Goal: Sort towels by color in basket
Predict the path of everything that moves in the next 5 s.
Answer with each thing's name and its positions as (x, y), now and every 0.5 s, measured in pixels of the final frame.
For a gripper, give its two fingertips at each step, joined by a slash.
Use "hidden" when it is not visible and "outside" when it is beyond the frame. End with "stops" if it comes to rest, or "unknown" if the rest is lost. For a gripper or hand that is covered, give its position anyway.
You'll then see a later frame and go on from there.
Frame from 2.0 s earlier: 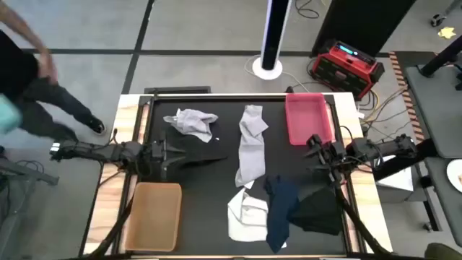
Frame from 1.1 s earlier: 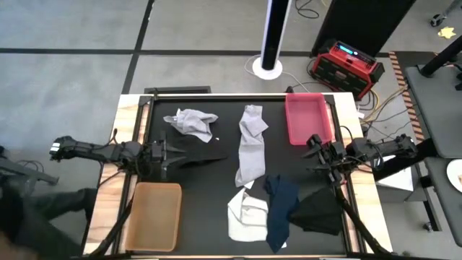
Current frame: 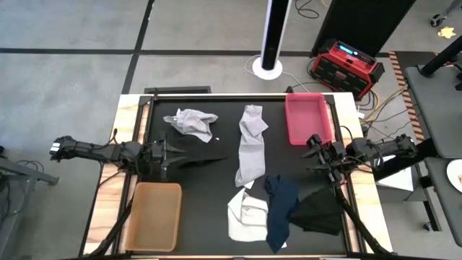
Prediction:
black towel: (195, 149) (195, 149) (195, 149) (195, 149) (195, 149) (195, 149) (195, 149) (195, 149) (195, 150) (196, 152) (197, 159)
left gripper: (186, 151)/(186, 157) (184, 147)/(184, 153) (188, 148)/(188, 153) (192, 148)/(192, 153) (195, 150)/(194, 157) (200, 151)/(198, 162) (203, 149)/(200, 164) (199, 150)/(197, 164) (197, 153)/(196, 162) (199, 157)/(198, 160) (201, 158)/(201, 161)
right gripper: (301, 157)/(306, 168) (301, 157)/(306, 168) (298, 154)/(303, 165) (295, 152)/(299, 162) (294, 151)/(297, 160) stops

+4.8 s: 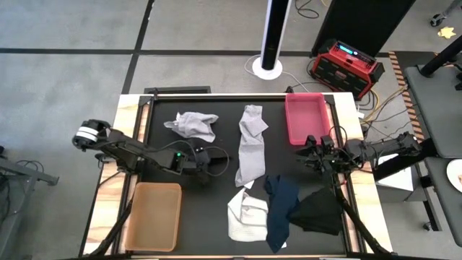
black towel: (197, 154) (198, 166) (189, 178) (167, 191) (156, 194) (153, 194) (153, 200) stops
left gripper: (202, 157)/(201, 160) (199, 161)/(200, 163) (188, 169)/(190, 171) (165, 182)/(166, 184) (152, 185)/(154, 187) (150, 187)/(152, 189) (155, 196)/(157, 199) (152, 192)/(156, 195) (148, 186)/(158, 194) stops

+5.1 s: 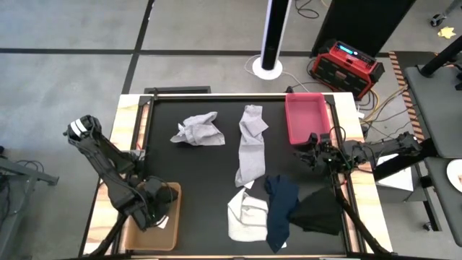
left gripper: (147, 183)/(160, 192) (146, 182)/(158, 192) (148, 185)/(157, 192) (151, 188)/(156, 193) (154, 192)/(156, 194) (156, 198)/(159, 200) (156, 198)/(162, 203) (156, 199)/(165, 205) (157, 199)/(168, 207) (158, 200)/(169, 208) (157, 187)/(171, 197)

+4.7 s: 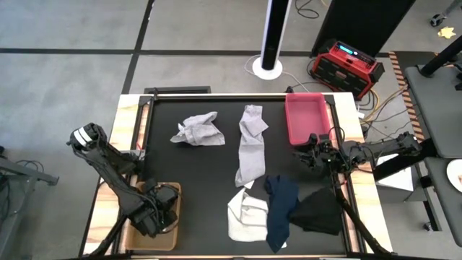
left gripper: (158, 200)/(169, 209) (156, 178)/(172, 189) (154, 159)/(175, 171) (161, 160)/(178, 167) (179, 178)/(186, 184) (199, 182)/(203, 189) (211, 181)/(214, 189) (196, 163)/(199, 167) (196, 158)/(199, 161) (197, 156)/(199, 158) (199, 151)/(200, 153)
right gripper: (292, 147)/(293, 155) (289, 140)/(290, 149) (287, 134)/(287, 143) (286, 133)/(284, 142) (282, 149)/(280, 158) (271, 147)/(269, 159) (260, 145)/(258, 158) (251, 137)/(249, 152) (250, 140)/(248, 158) (250, 140)/(248, 157) (252, 132)/(251, 145)

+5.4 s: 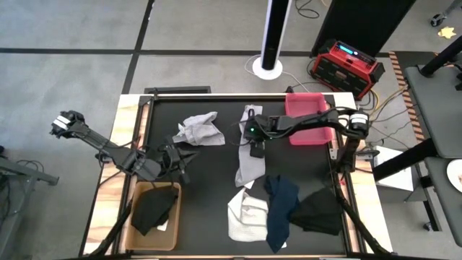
light gray towel: (251, 146) (249, 143) (247, 139) (247, 139) (247, 138) (248, 141) (249, 147) (251, 143) (248, 141) (258, 126) (278, 101)
left gripper: (199, 151)/(200, 153) (200, 152)/(201, 155) (201, 154)/(203, 156) (216, 145)/(218, 153) (230, 137)/(233, 151) (239, 138)/(242, 149) (246, 144)/(247, 149) (247, 144)/(247, 146) (246, 142)/(246, 144) (239, 133)/(240, 140) (229, 120)/(230, 135)
right gripper: (252, 136)/(252, 140) (254, 129)/(254, 132) (256, 122)/(256, 124) (256, 122)/(256, 125) (256, 123)/(256, 125) (257, 121)/(257, 124) (259, 119)/(259, 121) (270, 118)/(268, 129) (259, 128)/(256, 143) (262, 121)/(260, 133) (275, 103)/(274, 106)

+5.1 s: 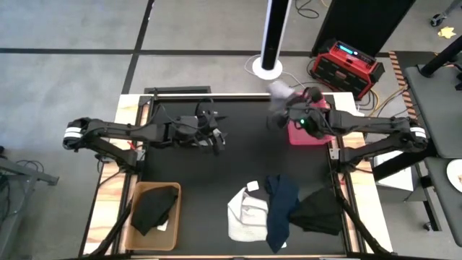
light gray towel: (282, 96) (295, 93) (303, 94) (304, 101) (303, 107) (303, 111) (304, 114) stops
right gripper: (278, 99)/(276, 101) (292, 93)/(290, 94) (302, 92)/(300, 93) (305, 98)/(300, 99) (306, 101)/(296, 103) (307, 100)/(291, 103) (306, 92)/(287, 96) (305, 100)/(288, 103) (306, 103)/(289, 107) (311, 97)/(291, 101) (316, 84)/(292, 88)

